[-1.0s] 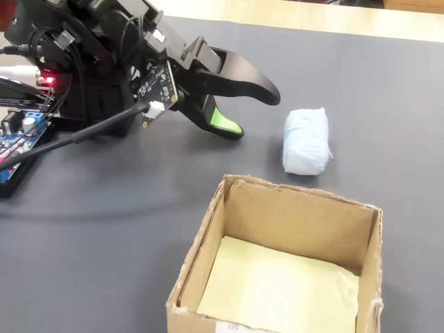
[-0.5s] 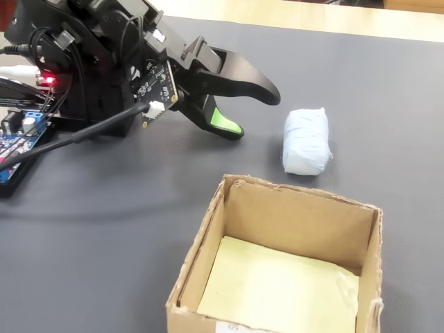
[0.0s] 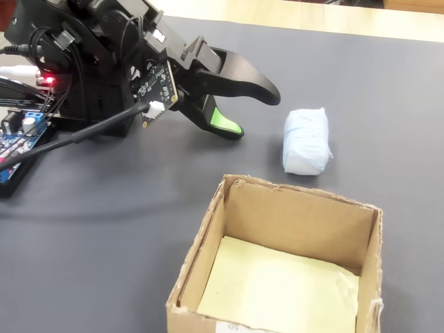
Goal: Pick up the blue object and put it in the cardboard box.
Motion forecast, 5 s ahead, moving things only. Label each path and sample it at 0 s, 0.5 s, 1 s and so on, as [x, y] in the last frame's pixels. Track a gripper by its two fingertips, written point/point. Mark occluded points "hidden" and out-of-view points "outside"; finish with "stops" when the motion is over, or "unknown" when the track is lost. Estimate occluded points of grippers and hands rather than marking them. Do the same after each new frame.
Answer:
light blue yarn spool: [306, 142] [306, 142] [306, 142] [306, 142] [306, 142] [306, 142] [306, 142] [307, 143] [309, 136] [311, 117] [313, 99]
black robot gripper: [241, 135]/[277, 101] [241, 135]/[277, 101] [241, 135]/[277, 101] [241, 135]/[277, 101] [241, 135]/[277, 101] [237, 134]/[277, 105] [251, 117]/[300, 94] [271, 121]/[326, 108] [283, 130]/[337, 122] [290, 116]/[338, 102] [298, 102]/[338, 82]

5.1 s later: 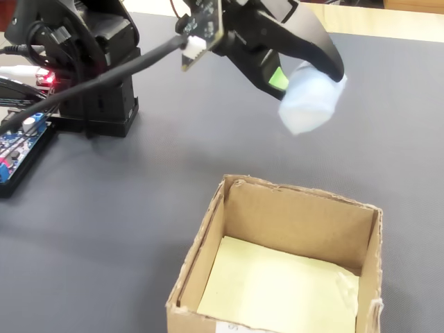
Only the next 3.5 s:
light blue yarn spool: [313, 95] [291, 143] [279, 212] [284, 271] stops
black robot gripper: [300, 99]/[339, 78] [285, 137]/[323, 124] [289, 163]/[320, 137] [319, 111]/[357, 60] [290, 105]/[327, 58] [247, 134]/[285, 99] [240, 139]/[277, 104] [240, 139]/[277, 104]

